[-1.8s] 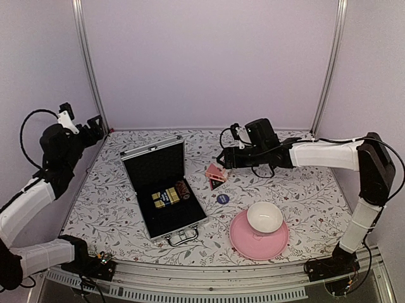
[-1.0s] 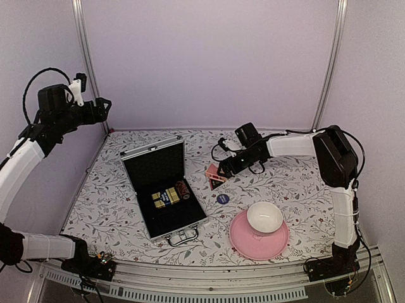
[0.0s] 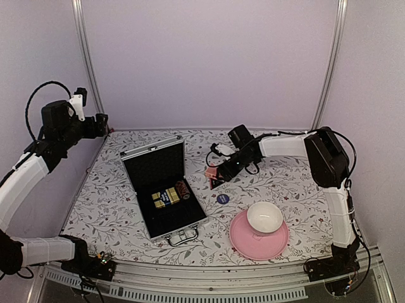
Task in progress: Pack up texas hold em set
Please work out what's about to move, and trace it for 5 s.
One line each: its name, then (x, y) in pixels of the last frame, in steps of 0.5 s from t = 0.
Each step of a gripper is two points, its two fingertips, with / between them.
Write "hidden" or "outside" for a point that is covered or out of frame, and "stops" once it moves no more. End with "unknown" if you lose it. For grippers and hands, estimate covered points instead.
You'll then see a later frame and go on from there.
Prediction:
red playing card box: (215, 172) (216, 172) (216, 172) (215, 172) (215, 171) (218, 169) (214, 158) (202, 143) (192, 129) (191, 128) (185, 124)
robot's left gripper: (84, 117)/(107, 117) (84, 118)/(107, 118) (85, 119)/(107, 119) (85, 119)/(107, 119) (85, 119)/(107, 119) (86, 119)/(108, 118) (106, 99)/(124, 96) (164, 111)/(176, 108) (182, 125)/(188, 123) (187, 127)/(189, 126) (184, 127)/(186, 126)
robot's right gripper: (217, 178)/(228, 168) (220, 175)/(231, 167) (218, 178)/(229, 168) (220, 178)/(230, 167) (219, 179)/(227, 170) (222, 180)/(230, 171) (225, 148)/(236, 138) (199, 148)/(209, 130) (195, 144)/(205, 126) (195, 144)/(205, 124) (197, 150)/(212, 122)

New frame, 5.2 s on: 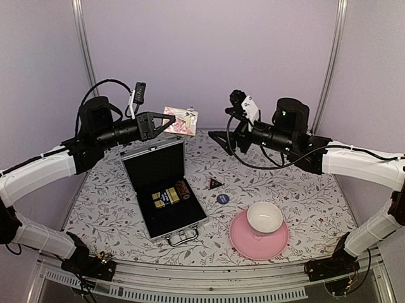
red playing card box: (180, 121) (179, 119) (178, 117) (179, 120) (192, 151) (197, 181) (183, 200) (181, 210) (179, 212) (178, 214) (176, 215)
robot's left gripper: (172, 119)/(174, 118) (168, 110)/(169, 111) (169, 110)/(169, 112) (169, 112)/(169, 114) (123, 84)/(139, 87) (90, 119)/(111, 115) (85, 118)/(107, 117) stops
robot's right gripper: (210, 133)/(226, 112) (199, 120)/(202, 112) (183, 116)/(183, 112) (181, 115)/(181, 114) (192, 132)/(194, 131) (202, 183)/(205, 184) (183, 196)/(186, 197) (180, 207)/(184, 209) (179, 209)/(183, 211) (178, 211)/(182, 213) (176, 212)/(180, 213)

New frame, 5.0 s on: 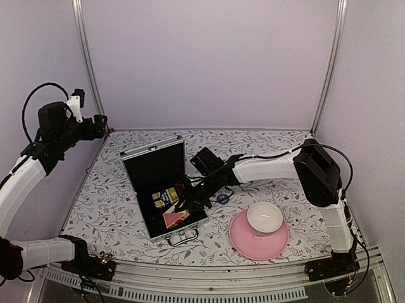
robot's left gripper: (83, 119)/(106, 118) (83, 119)/(106, 119) (83, 120)/(106, 119) (84, 120)/(106, 120) (84, 120)/(106, 120) (84, 120)/(106, 120) (84, 121)/(107, 120) (83, 121)/(106, 121) (74, 121)/(98, 120) (77, 97)/(101, 95) (76, 106)/(100, 104)
robot's right gripper: (176, 212)/(180, 213) (177, 208)/(190, 212) (182, 203)/(190, 204) (184, 204)/(191, 204) (187, 208)/(193, 209) (187, 210)/(192, 210) (184, 216)/(187, 216) (181, 214)/(188, 214) (203, 169)/(218, 168) (210, 183)/(231, 181) (204, 183)/(225, 184)

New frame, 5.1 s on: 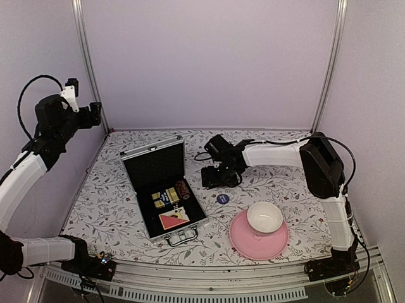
black triangular all-in token: (215, 184) (215, 184) hidden (215, 184) (215, 184) (216, 183) (217, 183) (212, 183) (181, 200) (172, 201) (167, 200)
robot's right gripper: (203, 184)/(224, 184) (201, 185)/(221, 183) (204, 186)/(220, 182) (209, 185)/(224, 180) (209, 185)/(224, 181) (211, 184)/(224, 180) (214, 182)/(227, 178) (206, 185)/(219, 182) (176, 199)/(190, 195) (169, 200)/(181, 193) (165, 203)/(175, 194)

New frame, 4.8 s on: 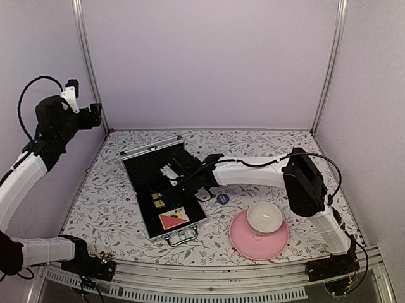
robot's right gripper: (166, 202)/(177, 193) (163, 201)/(172, 192) (160, 197)/(170, 187) (159, 197)/(170, 186) (159, 199)/(170, 186) (155, 199)/(169, 184) (175, 200)/(188, 183) (215, 185)/(234, 181) (212, 197)/(229, 191) (216, 200)/(232, 194) (216, 202)/(231, 197)

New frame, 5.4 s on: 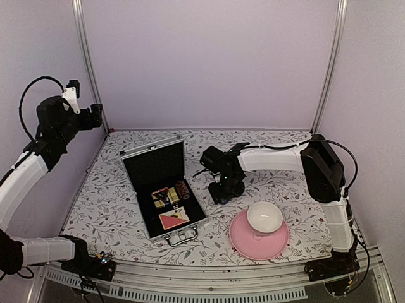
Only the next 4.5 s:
blue round small blind button: (223, 199) (223, 199) (223, 199) (223, 200) (212, 199) (188, 205) (174, 214) (170, 218) stops
robot's right gripper: (216, 202)/(230, 197) (218, 202)/(229, 198) (219, 201)/(229, 197) (220, 201)/(231, 197) (207, 202)/(218, 198) (177, 204)/(187, 199) (167, 216)/(177, 210) (166, 222)/(175, 215) (164, 224)/(174, 216) (161, 222)/(174, 212)

